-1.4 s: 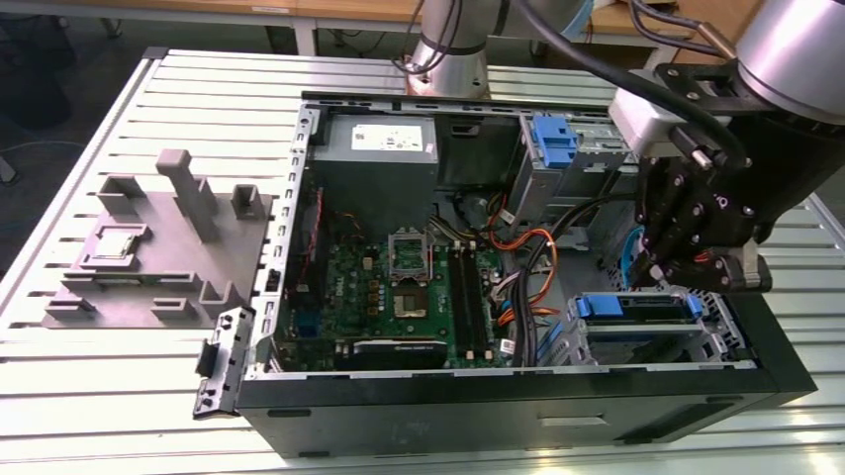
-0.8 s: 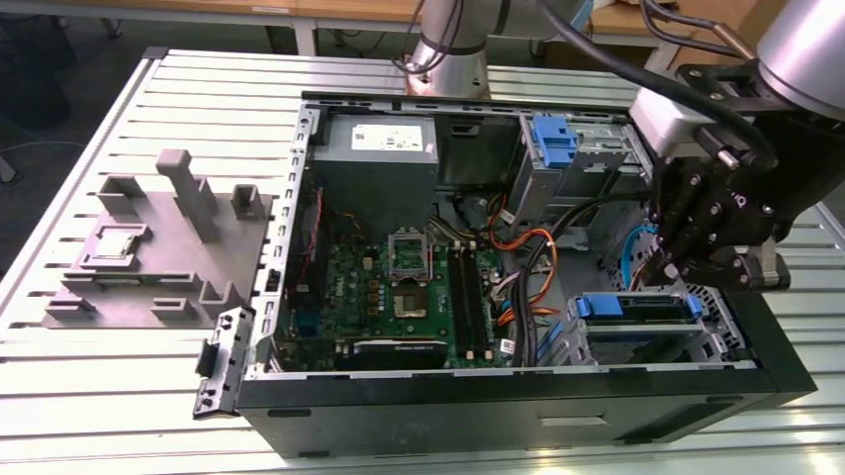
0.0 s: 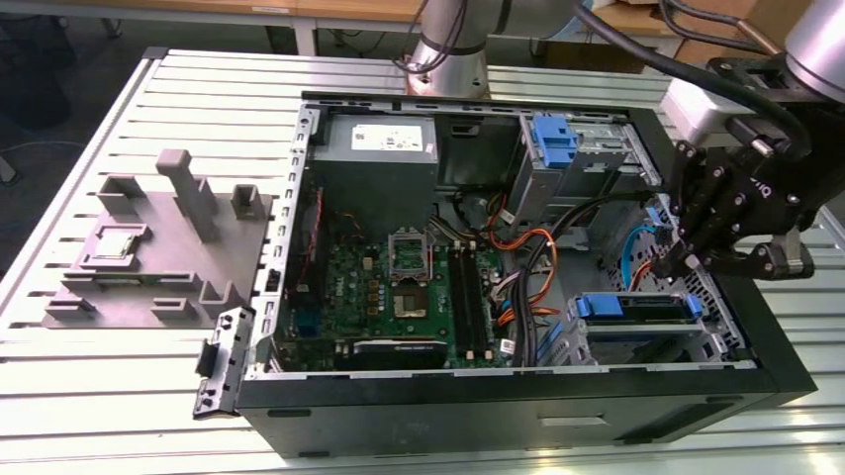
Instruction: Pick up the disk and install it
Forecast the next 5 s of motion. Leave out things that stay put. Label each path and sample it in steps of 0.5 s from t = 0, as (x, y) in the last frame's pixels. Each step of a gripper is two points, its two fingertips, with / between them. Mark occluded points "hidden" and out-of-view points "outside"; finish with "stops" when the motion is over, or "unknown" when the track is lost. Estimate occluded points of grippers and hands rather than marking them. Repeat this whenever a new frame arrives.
gripper: (672, 270)/(672, 270) (685, 267)/(685, 267) (687, 266)/(687, 267) (690, 264)/(690, 264) stops

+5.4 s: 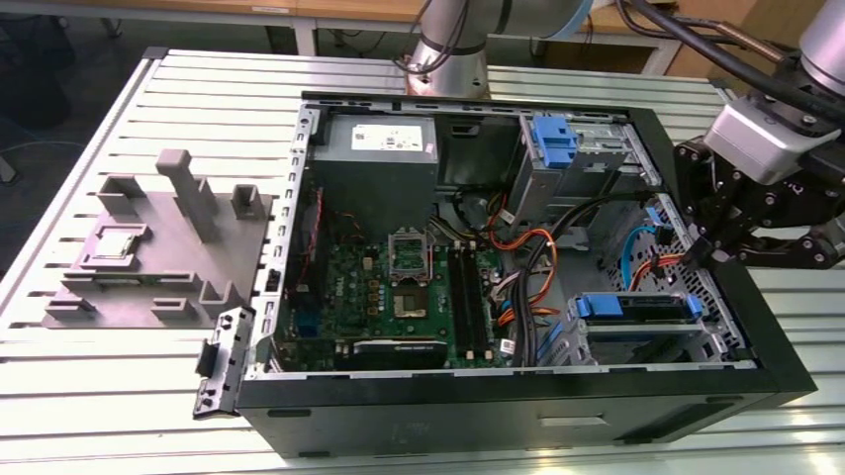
gripper: (696, 262)/(696, 262) (700, 260)/(700, 260) (704, 255)/(705, 255) (705, 250)/(706, 250) (705, 248)/(705, 249) (706, 248)/(706, 248) (711, 249)/(712, 249) (711, 248)/(711, 249) (709, 247)/(712, 248) (707, 245)/(715, 250) (703, 244)/(720, 251)

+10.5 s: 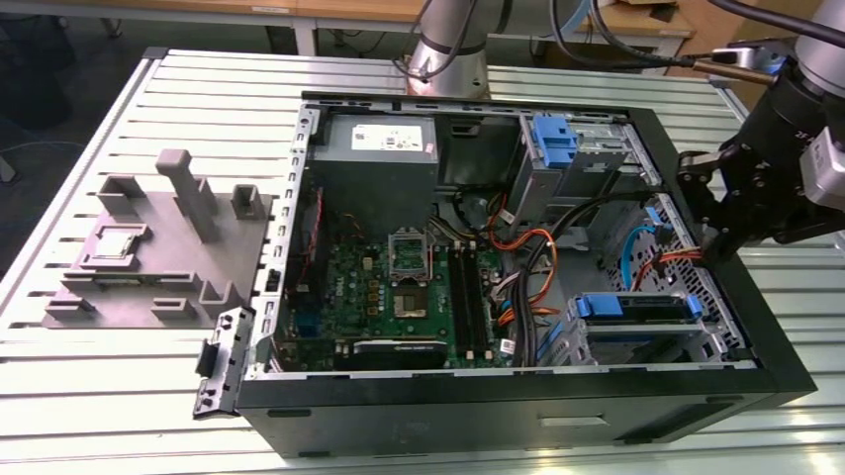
gripper: (713, 251)/(721, 253) (714, 250)/(722, 252) (714, 250)/(722, 252) (712, 250)/(720, 252) (705, 250)/(714, 252) (706, 252)/(714, 254) (707, 253)/(715, 256) (694, 254)/(702, 257) (693, 255)/(701, 259) stops

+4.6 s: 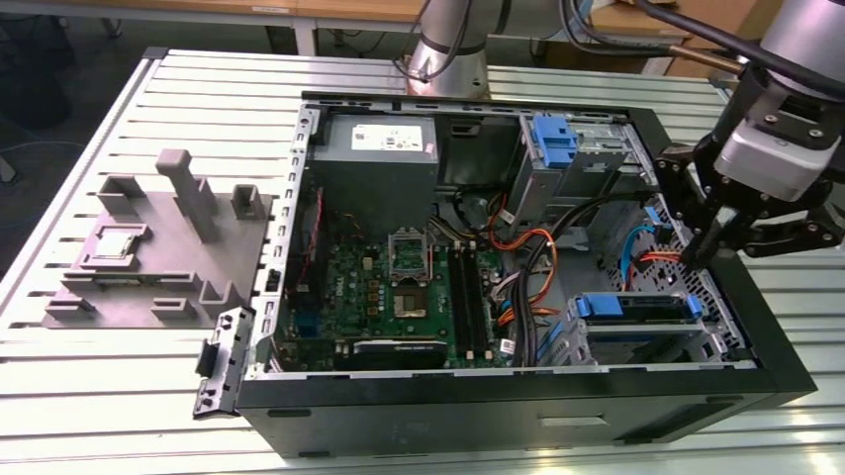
gripper: (693, 258)/(700, 262) (692, 260)/(700, 264) (692, 262)/(699, 267) (691, 264)/(698, 269) (690, 266)/(696, 272) (688, 269)/(694, 274) (686, 271)/(691, 276) (680, 272)/(685, 278) (677, 274)/(681, 279) stops

